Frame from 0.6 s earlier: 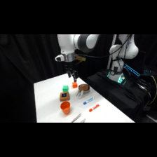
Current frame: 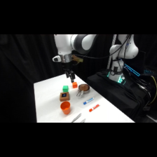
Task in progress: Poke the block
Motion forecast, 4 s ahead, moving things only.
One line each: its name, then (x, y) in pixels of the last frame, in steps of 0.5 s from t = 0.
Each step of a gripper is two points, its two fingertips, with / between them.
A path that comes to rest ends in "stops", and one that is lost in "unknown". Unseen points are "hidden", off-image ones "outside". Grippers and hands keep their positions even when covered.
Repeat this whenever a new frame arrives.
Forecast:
black robot gripper: (68, 78)/(73, 82) (65, 80)/(68, 83) (62, 82)/(64, 84) (60, 85)/(60, 85) (61, 89)/(62, 89) (63, 93)/(64, 93) (64, 95)/(65, 96) (63, 93)/(64, 94) (62, 89)/(63, 89)

